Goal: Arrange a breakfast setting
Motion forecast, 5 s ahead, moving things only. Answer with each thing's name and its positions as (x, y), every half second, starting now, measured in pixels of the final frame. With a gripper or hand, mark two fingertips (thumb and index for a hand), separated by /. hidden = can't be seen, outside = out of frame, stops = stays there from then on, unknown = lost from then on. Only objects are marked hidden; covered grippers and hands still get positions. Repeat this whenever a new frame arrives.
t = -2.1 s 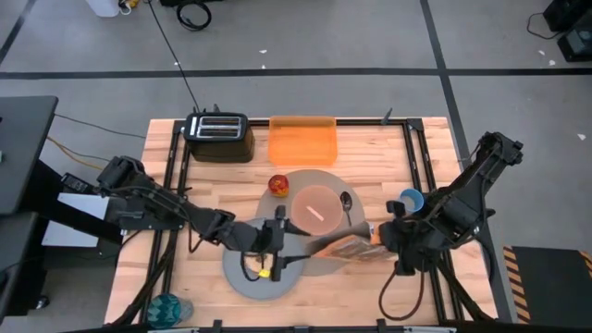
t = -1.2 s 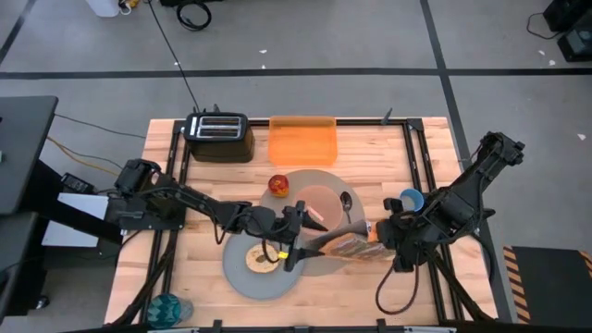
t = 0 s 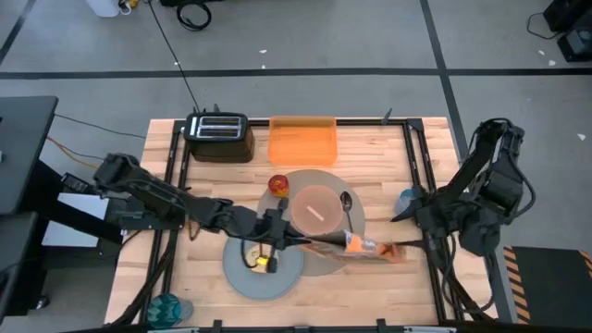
orange Cheerios cereal bag: (351, 248) (343, 241) (345, 237) (346, 235) (346, 234) (345, 229) (348, 218) (359, 200) (370, 197) stops
robot's left gripper: (312, 242)/(312, 242) (296, 230)/(296, 230) (297, 228)/(297, 228) (298, 226)/(297, 226) (298, 224)/(297, 227) (284, 209)/(282, 231) (262, 208)/(260, 229) (261, 212)/(262, 229) (266, 210)/(267, 227) (267, 203)/(269, 221) (271, 207)/(273, 224)
robot's right gripper: (395, 244)/(390, 222) (396, 248)/(394, 228) (381, 258)/(379, 233) (375, 248)/(377, 224) (374, 243)/(375, 227) (377, 244)/(378, 228) (386, 230)/(386, 215) (401, 205)/(398, 190) (410, 187)/(408, 173) (411, 183)/(407, 170) (407, 177)/(402, 167)

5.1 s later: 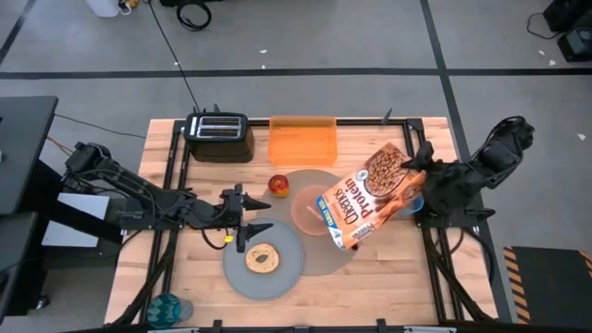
orange Cheerios cereal bag: (371, 194) (365, 195) (363, 198) (361, 195) (361, 193) (365, 196) (370, 197) (372, 192) (373, 194) (380, 187) (387, 176)
human hand: outside outside outside outside outside outside outside (90, 39)/(95, 43) (19, 46)/(23, 50) outside outside
robot's right gripper: (406, 176)/(401, 166) (400, 176)/(394, 167) (396, 177)/(389, 169) (393, 176)/(385, 169) (394, 176)/(387, 167) (399, 175)/(392, 167) (408, 177)/(400, 167) (408, 174)/(402, 162) (412, 174)/(406, 162) (416, 175)/(411, 161) (428, 168)/(425, 153)

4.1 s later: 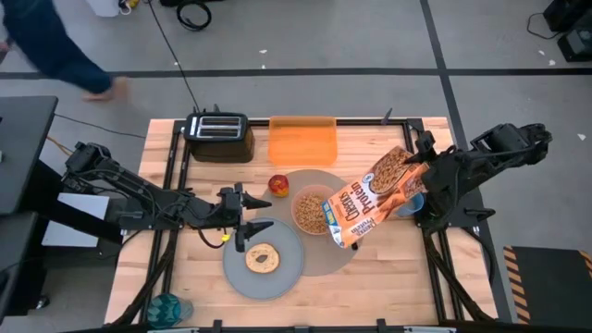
orange Cheerios cereal bag: (374, 195) (381, 184) (388, 174) (396, 163) (375, 170) (353, 177) (340, 182) (340, 182) (340, 183) (343, 167) (380, 127)
robot's left gripper: (272, 205)/(274, 223) (273, 203)/(274, 222) (271, 197)/(272, 218) (276, 203)/(276, 225) (308, 194)/(311, 218) (328, 181)/(329, 206) (326, 193)/(326, 194) (322, 190)/(322, 191) (322, 188)/(322, 190) (303, 173)/(306, 194) (258, 177)/(264, 196)
robot's right gripper: (411, 175)/(405, 162) (420, 172)/(415, 158) (429, 168)/(426, 152) (430, 169)/(427, 153) (391, 195)/(388, 179) (371, 200)/(369, 185) (364, 199)/(365, 178) (354, 197)/(355, 173) (347, 185)/(347, 184) (348, 175)/(348, 174) (387, 123)/(388, 123)

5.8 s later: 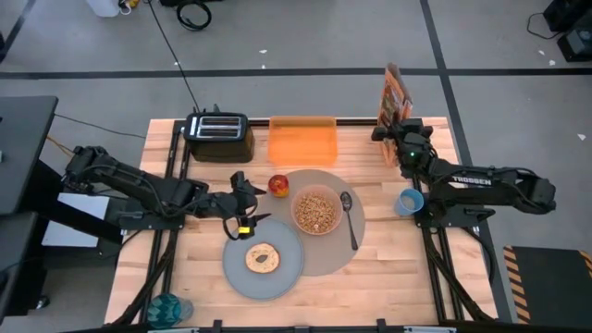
orange and black vacuum cleaner: hidden hidden hidden (2, 48) (14, 45) (31, 41) (50, 40) (71, 43) (88, 48) (102, 53) (122, 53)
human hand: outside outside outside outside outside outside outside outside outside (65, 17)/(61, 21) (94, 16)/(89, 19)
robot's left gripper: (267, 193)/(271, 214) (267, 193)/(271, 214) (267, 193)/(271, 214) (267, 193)/(271, 214) (268, 193)/(272, 213) (270, 192)/(274, 213) (272, 199)/(276, 220) stops
robot's right gripper: (394, 113)/(397, 113) (386, 118)/(399, 115) (388, 111)/(404, 107) (394, 104)/(412, 100) (394, 106)/(411, 101) (362, 175)/(374, 160) (357, 240)/(357, 225) (409, 214)/(412, 204) (412, 214)/(413, 205) (410, 214)/(411, 206) (402, 213)/(403, 212)

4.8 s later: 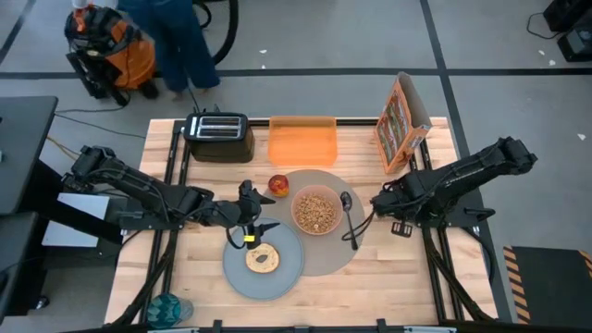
orange and black vacuum cleaner: (114, 53) (135, 53) (153, 54) (168, 55) (182, 55) (192, 55) (192, 55) stops
human hand: (83, 15)/(78, 19) (110, 17)/(105, 21) (133, 18)/(127, 21) (151, 15)/(145, 18) (168, 10)/(161, 13) (182, 6)/(174, 9) outside outside outside outside (185, 23)/(175, 20)
robot's left gripper: (276, 202)/(280, 223) (276, 202)/(280, 223) (276, 202)/(280, 223) (276, 202)/(280, 223) (276, 202)/(280, 223) (276, 202)/(280, 223) (276, 202)/(280, 223) (276, 202)/(280, 223) (276, 202)/(280, 223) (276, 202)/(280, 223) (282, 191)/(288, 212)
robot's right gripper: (404, 216)/(405, 212) (398, 210)/(398, 209) (365, 189)/(365, 189) (348, 170)/(348, 170) (341, 172)/(341, 172) (345, 167)/(345, 166) (342, 167)/(342, 167) (341, 169)/(341, 164) (336, 179)/(335, 171) (349, 226)/(347, 220) (356, 205)/(356, 205)

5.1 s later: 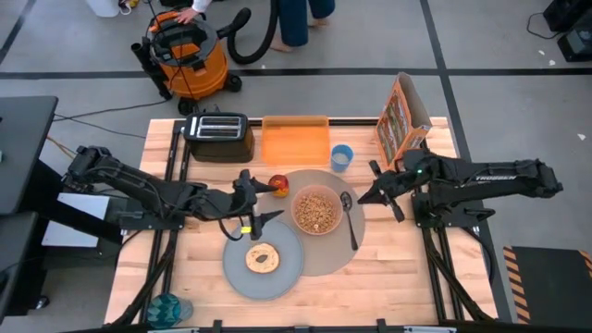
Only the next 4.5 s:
robot's left gripper: (280, 189)/(285, 211) (255, 193)/(257, 214) (232, 186)/(233, 205) (231, 190)/(230, 210) (233, 192)/(229, 212) (232, 181)/(232, 200) stops
robot's right gripper: (357, 204)/(357, 204) (370, 206)/(369, 206) (373, 207)/(373, 207) (368, 198)/(368, 198) (366, 191)/(366, 190) stops

